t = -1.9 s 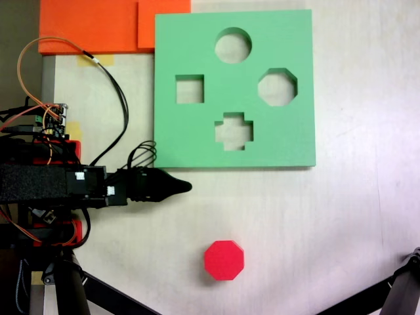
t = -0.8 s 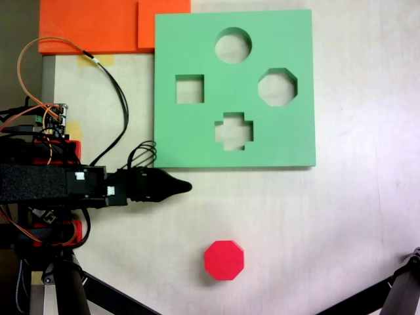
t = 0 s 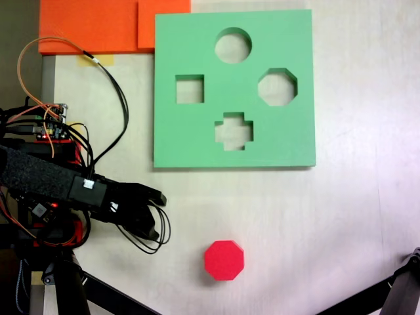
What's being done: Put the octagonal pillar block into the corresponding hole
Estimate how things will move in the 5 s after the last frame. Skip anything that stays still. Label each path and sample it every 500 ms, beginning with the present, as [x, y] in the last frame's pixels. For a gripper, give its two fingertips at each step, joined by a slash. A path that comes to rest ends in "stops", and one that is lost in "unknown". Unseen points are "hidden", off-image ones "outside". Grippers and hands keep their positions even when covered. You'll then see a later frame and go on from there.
red octagonal pillar block: [224, 260] [224, 260] [224, 260] [224, 260] [224, 260] [224, 260] [223, 259] [219, 258] [217, 246] [221, 195] [229, 158]
gripper: [168, 229]/[150, 205] [168, 239]/[147, 209] [206, 258]/[170, 212] [243, 267]/[205, 222] [249, 276]/[212, 228] [237, 274]/[202, 227] [243, 275]/[208, 230] [221, 262]/[193, 225] [211, 259]/[185, 223] [225, 220]/[192, 189] [224, 155]/[183, 135]

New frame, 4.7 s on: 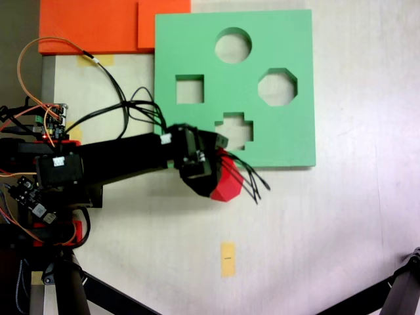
red octagonal pillar block: [222, 175] [233, 146] [245, 119] [260, 97] [265, 90] [267, 86] [270, 82] [271, 81] [273, 79] [275, 78] [277, 81]
gripper: [227, 187]/[189, 160] [233, 147]/[191, 128] [260, 133]/[221, 112] [278, 111]/[240, 93] [286, 100]/[247, 83] [286, 96]/[247, 82] [284, 94]/[244, 80] [278, 97]/[237, 84] [291, 94]/[251, 80] [303, 87]/[262, 77] [310, 80]/[268, 73]

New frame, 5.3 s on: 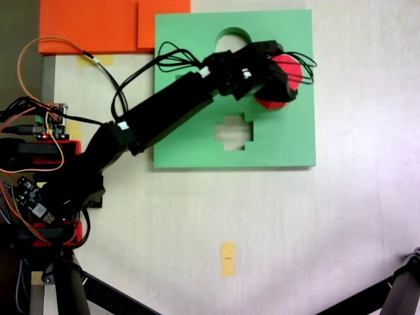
gripper: [310, 80]/[268, 75] [315, 75]/[272, 72] [316, 70]/[274, 67] [311, 73]/[268, 69] [311, 76]/[269, 71] [314, 80]/[271, 74] [316, 79]/[273, 73] [318, 76]/[275, 70] [316, 75]/[274, 69] [312, 72]/[272, 67] [296, 72]/[254, 68]

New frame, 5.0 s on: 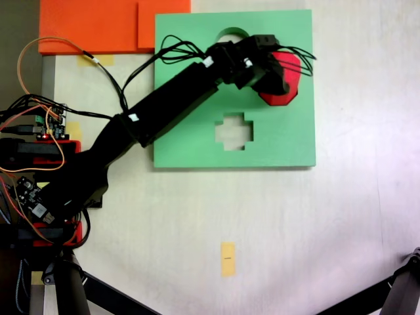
gripper: [296, 72]/[254, 68] [283, 78]/[224, 72] [296, 94]/[239, 84] [293, 105]/[238, 93] [310, 90]/[256, 81] [286, 89]/[229, 82] [294, 90]/[239, 82] [305, 87]/[259, 80] [278, 111]/[232, 101] [279, 102]/[233, 94] [241, 116]/[195, 120]

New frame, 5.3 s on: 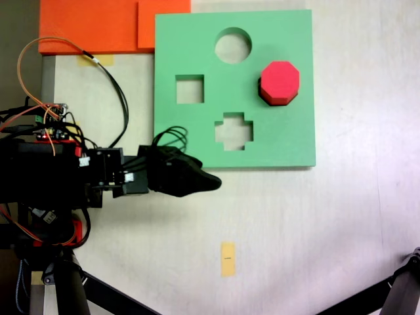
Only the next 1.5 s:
gripper: [225, 173]/[192, 169] [194, 187]/[167, 187] [186, 188]/[158, 189] [186, 188]/[158, 189]

